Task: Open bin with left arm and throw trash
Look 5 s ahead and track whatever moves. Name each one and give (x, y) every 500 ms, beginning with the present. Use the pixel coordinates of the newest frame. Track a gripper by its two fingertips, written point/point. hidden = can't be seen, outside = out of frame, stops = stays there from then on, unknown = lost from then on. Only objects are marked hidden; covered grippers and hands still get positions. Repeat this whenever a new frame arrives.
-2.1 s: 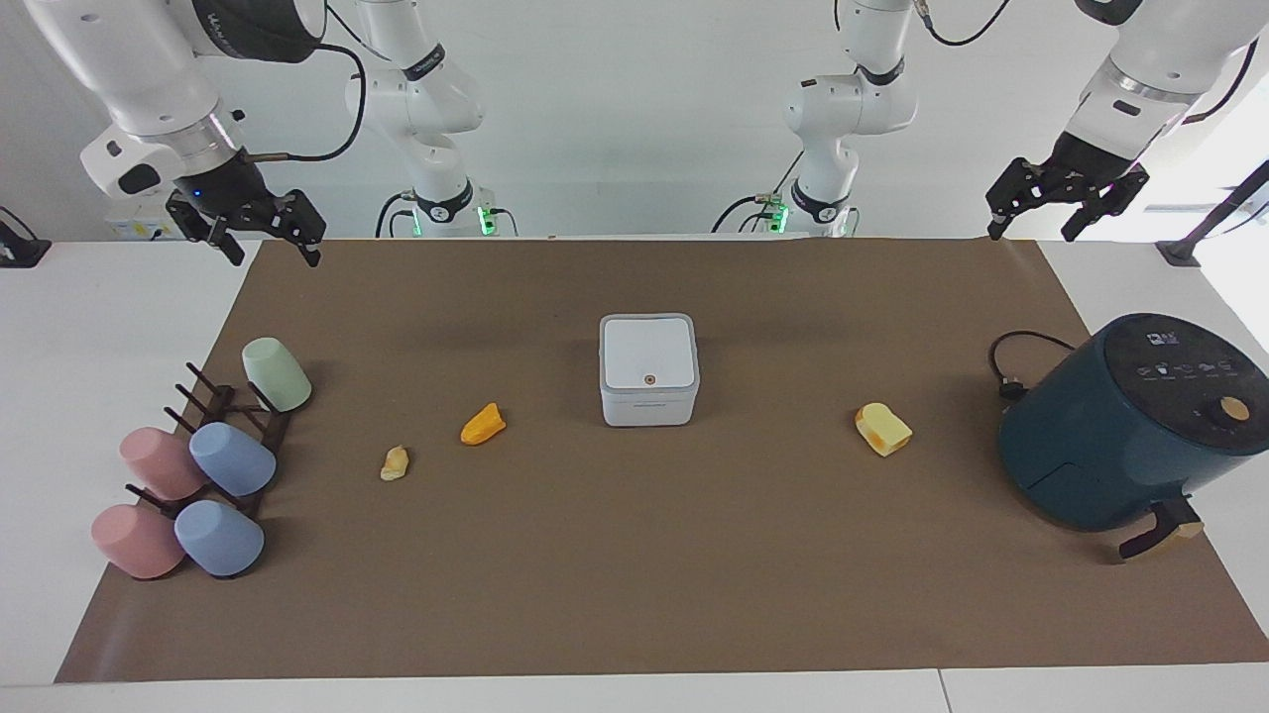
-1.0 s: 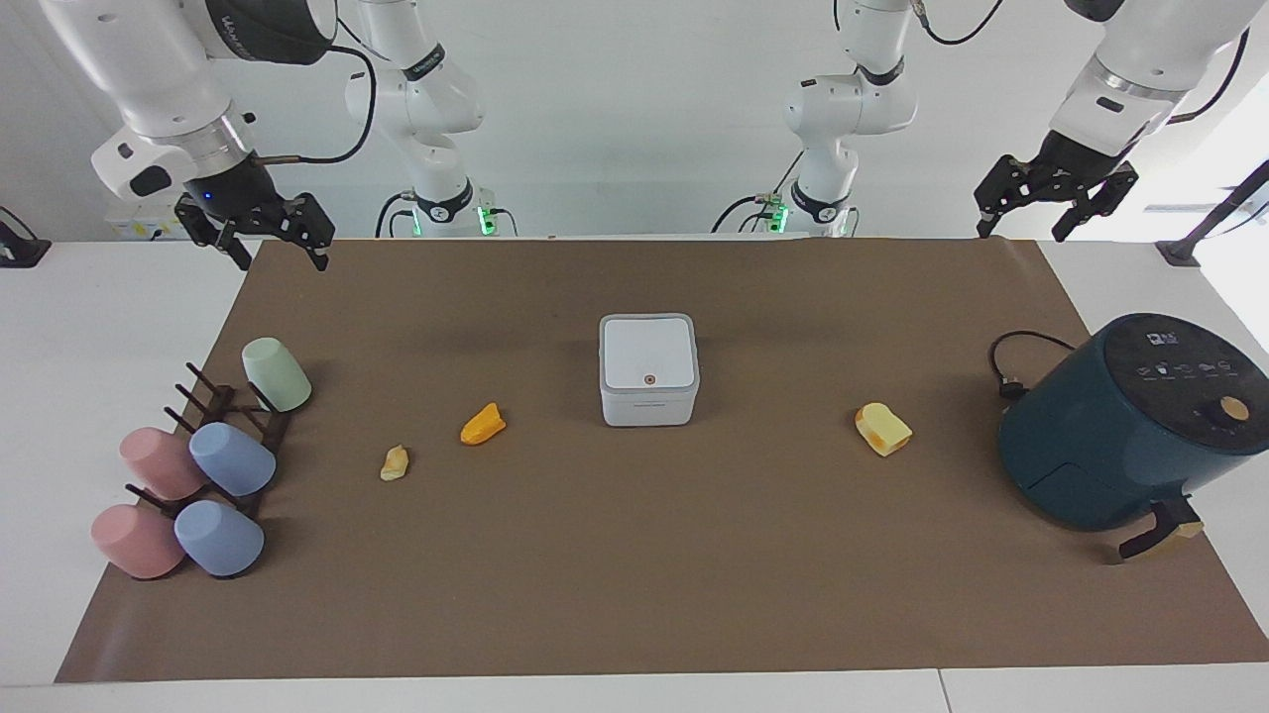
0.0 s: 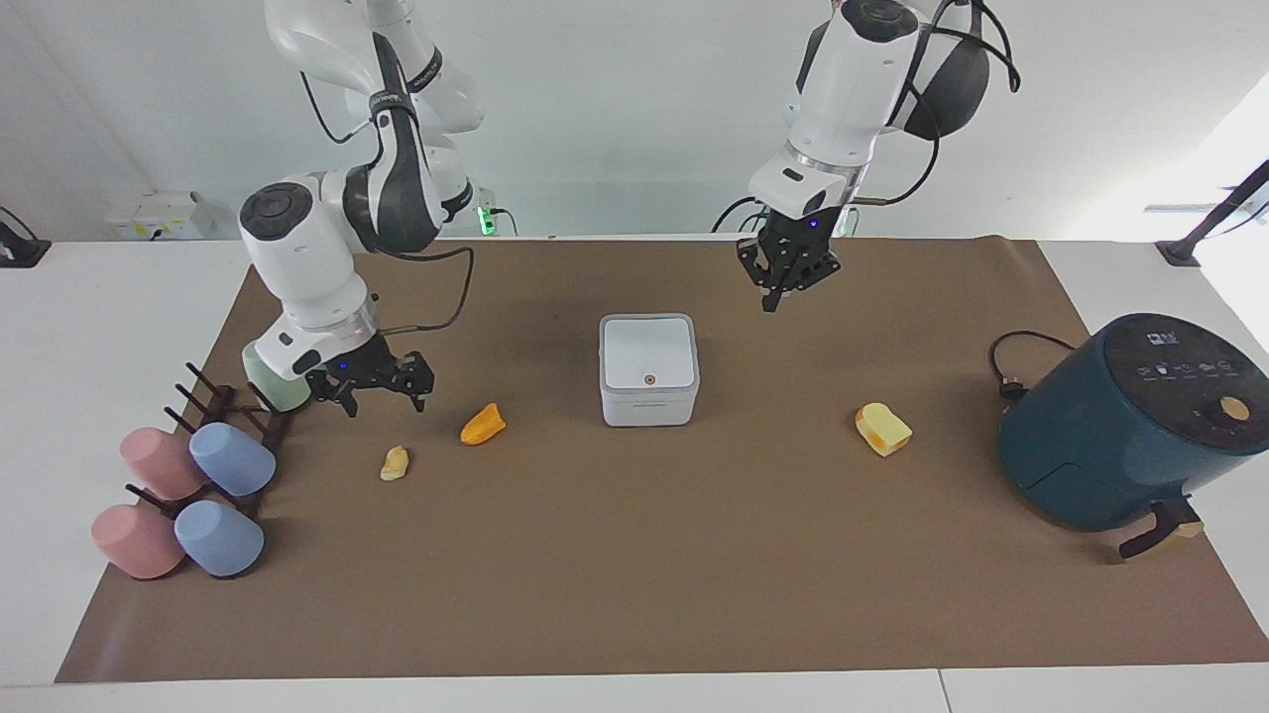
small beige food scrap: (395, 463) (395, 463) (395, 463) (395, 463) (393, 464) (420, 445) (489, 398) (581, 367) (669, 350) (686, 346) (679, 364)
robot's left gripper: (750, 320)/(750, 320) (684, 371)/(685, 371) (655, 379)/(656, 379) (651, 385)/(652, 385) (649, 382)/(650, 382) (676, 331)/(677, 331) (725, 294)/(726, 294) (806, 327)/(832, 323) (859, 374)/(914, 362) (863, 428)/(911, 413) (869, 435)/(894, 427)
robot's right gripper: (362, 416)/(424, 411) (363, 432)/(422, 425) (368, 465)/(424, 459) (382, 462)/(419, 457) (394, 457)/(398, 457) (390, 446)/(393, 445) (501, 384)/(504, 384) (615, 351)/(618, 352) (664, 344)/(676, 345) (648, 331)/(700, 338) (645, 328)/(697, 337)

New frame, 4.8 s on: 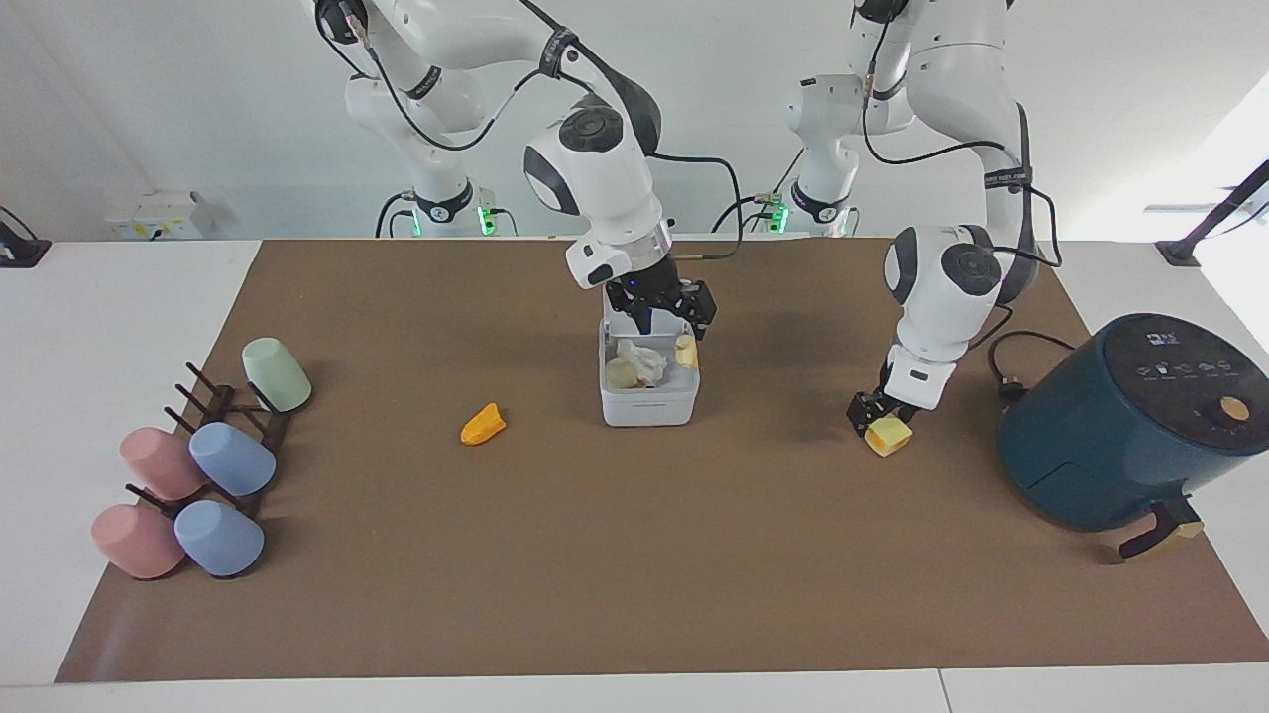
small beige food scrap: (686, 351) (670, 378) stops
orange food scrap: (482, 424) (482, 424) (482, 424) (482, 426) (480, 429) (472, 430) (470, 427) (476, 422) (519, 386) (615, 360) (651, 373)
yellow food scrap: (884, 430) (882, 433) (873, 418) (753, 384) (668, 358) (638, 359) (629, 376) stops
robot's left gripper: (861, 434)/(904, 421) (880, 433)/(885, 431) (876, 414)/(880, 413) (735, 377)/(740, 377) (664, 352)/(669, 352) (630, 341)/(667, 339) (674, 341)/(729, 335) (796, 333)/(855, 326) (904, 307)/(967, 301) (954, 267)/(1021, 261) (963, 261)/(1031, 257)
robot's right gripper: (646, 329)/(698, 337) (625, 330)/(680, 338) (472, 392)/(534, 390) (442, 424)/(497, 420) (442, 425)/(492, 432) (448, 432)/(495, 440) (467, 437)/(485, 440) (480, 423)/(499, 426) (533, 381)/(553, 383) (636, 369)/(656, 371) (650, 364)/(679, 366)

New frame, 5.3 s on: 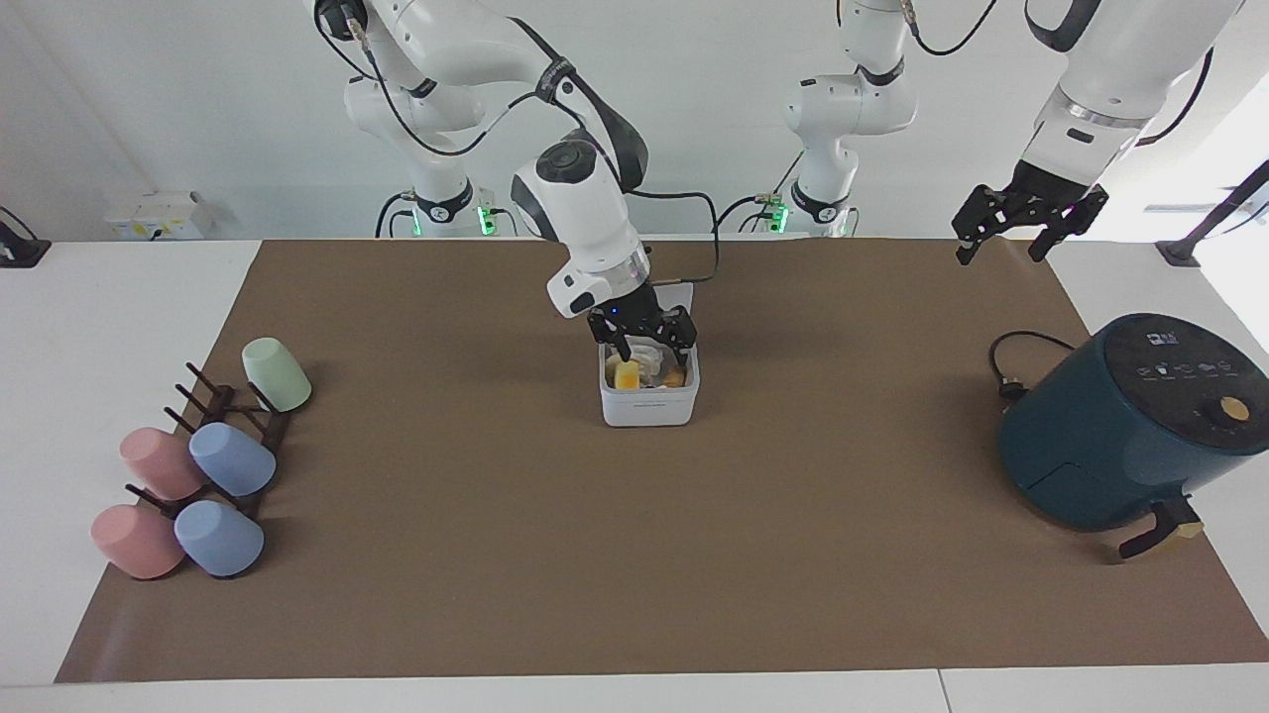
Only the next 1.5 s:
robot's right gripper: (633, 360)/(681, 364) (483, 369)/(546, 370) (308, 323)/(376, 325) (293, 315)/(359, 316)

